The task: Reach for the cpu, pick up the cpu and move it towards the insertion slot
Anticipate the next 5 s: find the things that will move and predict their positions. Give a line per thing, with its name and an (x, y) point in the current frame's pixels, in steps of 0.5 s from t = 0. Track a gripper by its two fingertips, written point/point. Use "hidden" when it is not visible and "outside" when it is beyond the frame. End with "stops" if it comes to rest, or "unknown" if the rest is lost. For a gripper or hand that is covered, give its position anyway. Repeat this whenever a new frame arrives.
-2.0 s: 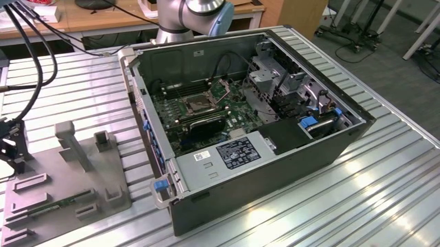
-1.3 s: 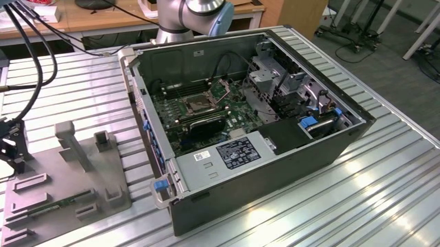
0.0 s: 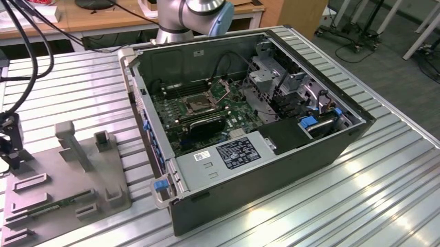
square silver cpu: (0, 167) (0, 165) (0, 162) (0, 160) (0, 159) (0, 158) (0, 156) (0, 155) (0, 153) (0, 151) (0, 149)
gripper: (17, 164)/outside (13, 161)/outside (10, 158)/outside (8, 156)/outside (8, 156)/outside (10, 155)/outside (12, 154)/outside (10, 152)/outside (10, 151)/outside (18, 149)/outside (21, 148)/outside

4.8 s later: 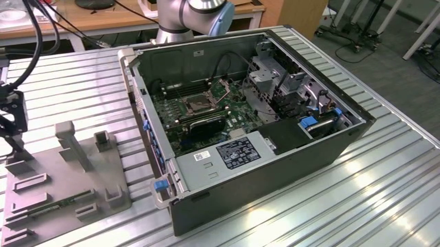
square silver cpu: (0, 149) (0, 148) (0, 145) (0, 139) (0, 135) (0, 131) (2, 129) (2, 125) (0, 118) (2, 114) (8, 111)
gripper: (21, 148)/outside (21, 147)/outside (18, 143)/outside (11, 137)/outside (8, 132)/outside (17, 130)/outside (26, 128)/outside (25, 125)/outside (19, 117)/outside (22, 114)/outside (33, 111)/outside

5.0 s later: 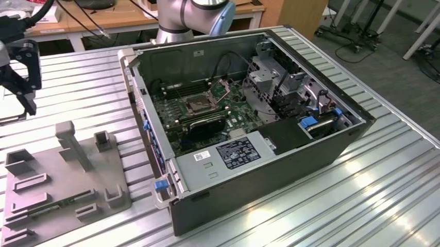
square silver cpu: (8, 111) (11, 110) (13, 110) (15, 109) (17, 109) (19, 108) (22, 108) (26, 108) (30, 107) (35, 106) (40, 105)
gripper: (33, 111)/outside (37, 110)/outside (38, 110)/(0, 118) (39, 110)/(2, 118) (41, 109)/(4, 117) (44, 109)/(7, 116) (48, 108)/(11, 116) (52, 107)/(15, 115) (55, 107)/(19, 114) (59, 106)/(24, 113) (64, 105)/(29, 113)

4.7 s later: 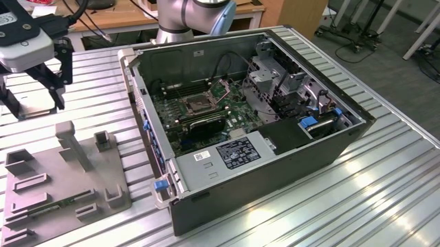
square silver cpu: (37, 106) (42, 105) (50, 103) (60, 101) (68, 99) (76, 98) (83, 96) (83, 94) (88, 92) (96, 90) (104, 89)
gripper: (61, 106)/(26, 113) (65, 105)/(30, 112) (73, 104)/(38, 111) (83, 102)/(50, 108) (91, 100)/(59, 107) (99, 98)/(68, 105) (102, 98)/(71, 104) (102, 95)/(71, 101) (105, 94)/(74, 100) (112, 92)/(83, 98) (121, 90)/(93, 96)

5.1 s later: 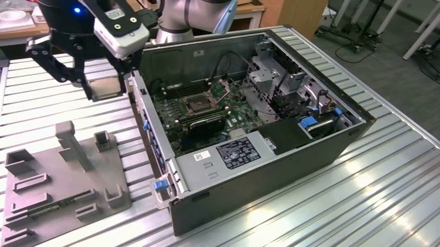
square silver cpu: (106, 89) (114, 86) (122, 85) (130, 83) (136, 82) (143, 81) (149, 79) (153, 78) (157, 78) (158, 78) (161, 77)
gripper: (123, 90)/(94, 95) (131, 88)/(103, 93) (139, 86)/(112, 92) (146, 85)/(119, 90) (151, 83)/(125, 88) (157, 82)/(132, 87) (163, 81)/(138, 86) (167, 80)/(143, 85) (170, 80)/(146, 84) stops

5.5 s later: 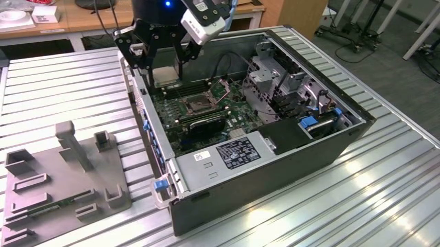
square silver cpu: (166, 76) (169, 75) (171, 74) (173, 73) (176, 71) (179, 70) (182, 69) (186, 67) (189, 64) (193, 62) (195, 61)
gripper: (178, 78)/(154, 82) (182, 77)/(158, 82) (183, 77)/(159, 81) (182, 75)/(159, 79) (187, 73)/(164, 78) (190, 73)/(168, 77) (190, 72)/(168, 76) (191, 70)/(169, 74) (198, 68)/(177, 72) (202, 65)/(182, 69) (206, 63)/(185, 66)

